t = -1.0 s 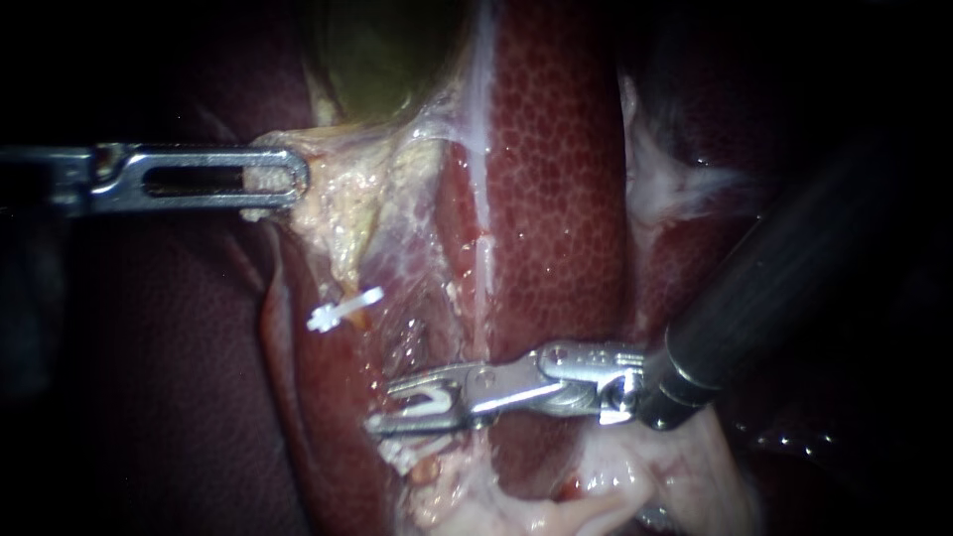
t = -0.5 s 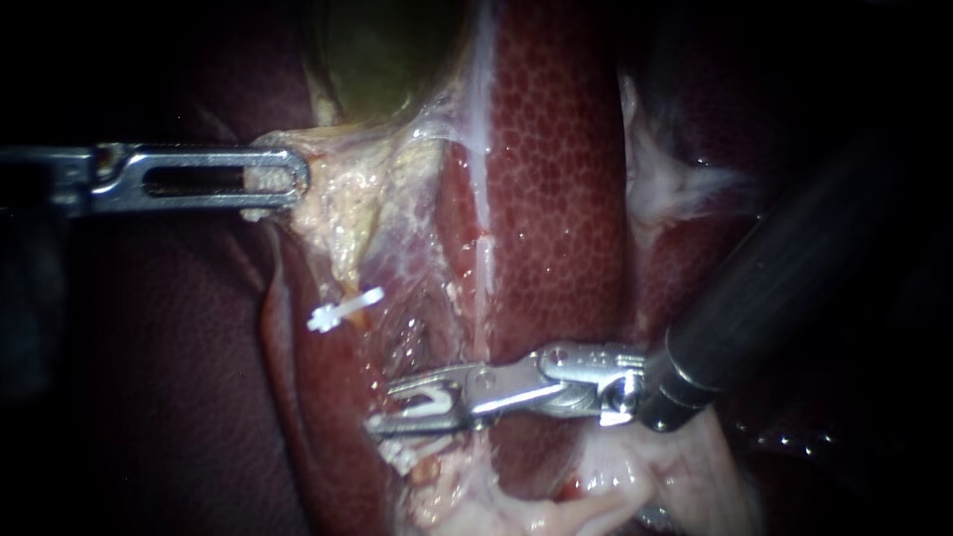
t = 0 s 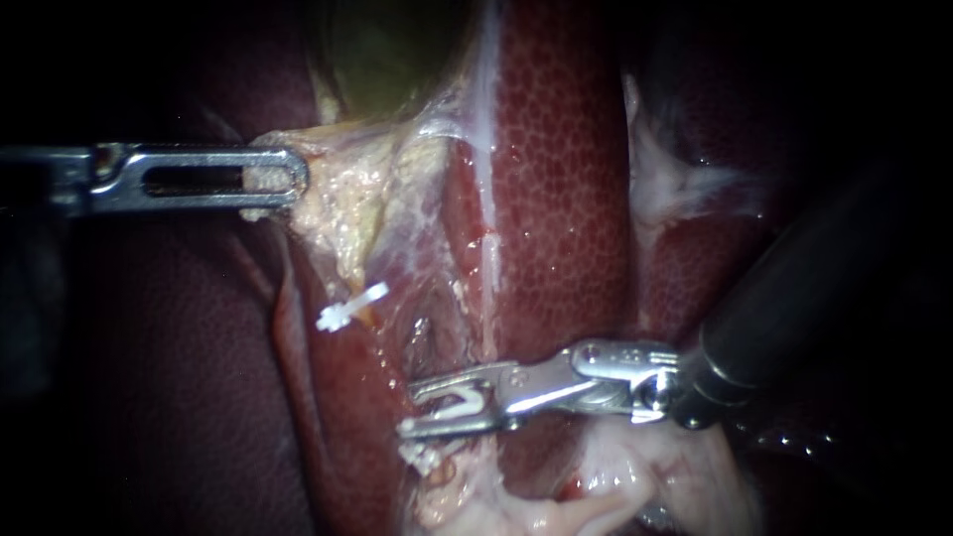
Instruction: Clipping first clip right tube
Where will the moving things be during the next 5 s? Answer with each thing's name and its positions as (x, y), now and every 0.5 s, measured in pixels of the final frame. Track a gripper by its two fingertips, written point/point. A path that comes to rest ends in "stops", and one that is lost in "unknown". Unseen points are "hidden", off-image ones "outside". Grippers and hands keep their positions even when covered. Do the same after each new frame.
white surgical clip: (447, 406) (526, 397) (549, 383) (549, 374) (518, 389) (493, 406) (488, 414) (484, 415) stops
right gripper: (412, 389)/(399, 430) (482, 374)/(485, 432) (503, 356)/(510, 420) (506, 343)/(512, 411) (479, 357)/(482, 426) (451, 378)/(459, 445) (446, 389)/(452, 450) (440, 396)/(446, 446) (434, 403)/(441, 442) (434, 410)/(436, 435) (436, 411)/(438, 428)

